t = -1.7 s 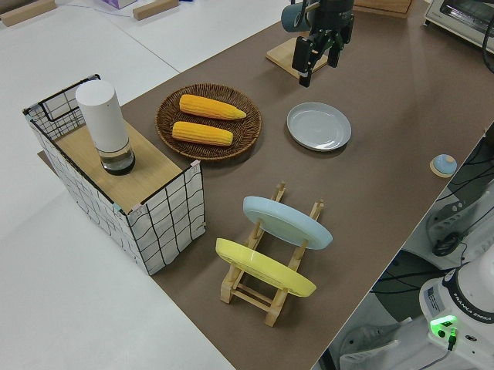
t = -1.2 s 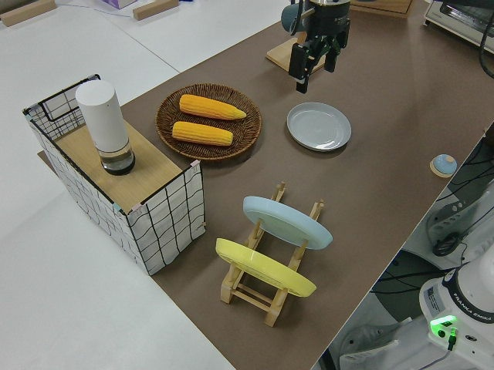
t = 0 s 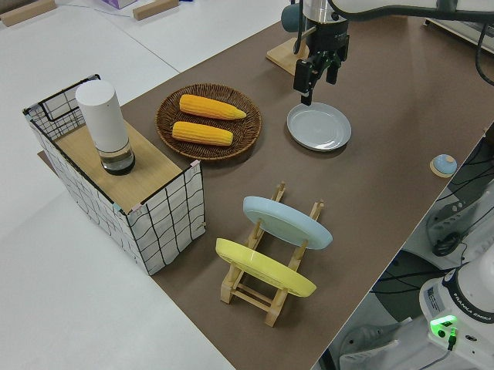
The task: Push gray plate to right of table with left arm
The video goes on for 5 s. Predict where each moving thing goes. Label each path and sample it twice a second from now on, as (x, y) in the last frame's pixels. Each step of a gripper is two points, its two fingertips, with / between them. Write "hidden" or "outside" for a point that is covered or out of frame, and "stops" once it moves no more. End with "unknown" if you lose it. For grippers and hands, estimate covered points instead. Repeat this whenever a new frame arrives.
robot's left gripper: (328, 84)/(306, 103) (325, 97)/(305, 119) (320, 111)/(304, 135) (327, 125)/(315, 148) (328, 134)/(317, 158) (324, 138)/(315, 162) (322, 139)/(315, 164) (322, 140)/(315, 163) (322, 145)/(316, 163) (319, 152)/(319, 153) (320, 150)/(320, 151)

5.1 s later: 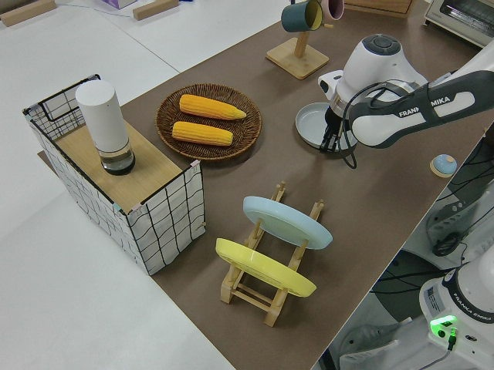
gray plate: (327, 126) (340, 115) (353, 105) (365, 95) (377, 86) (389, 79) (401, 71) (407, 67) (412, 65) (415, 62) (416, 62)
robot's left gripper: (322, 149)/(322, 150) (340, 136)/(339, 137) (354, 124)/(354, 125) (368, 115)/(369, 116) (379, 102)/(379, 103) (393, 93)/(394, 94) (404, 89)/(404, 90) (411, 85)/(411, 86) (415, 80)/(415, 81) (418, 79)/(418, 80) (414, 71)/(415, 84)

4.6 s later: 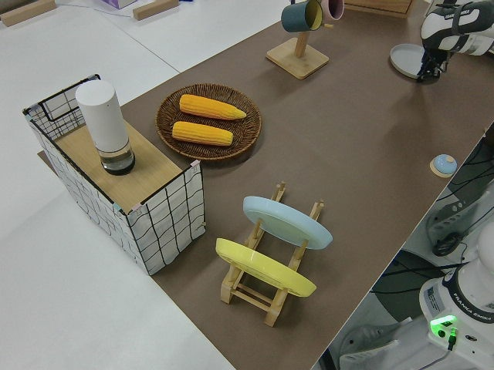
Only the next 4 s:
robot's left gripper: (417, 78)/(417, 82) (413, 68)/(414, 83) (406, 59)/(409, 78) (391, 50)/(389, 67) (377, 48)/(372, 59) (352, 43)/(339, 53) (319, 56)/(297, 69) (308, 69)/(283, 84) (333, 75)/(307, 92)

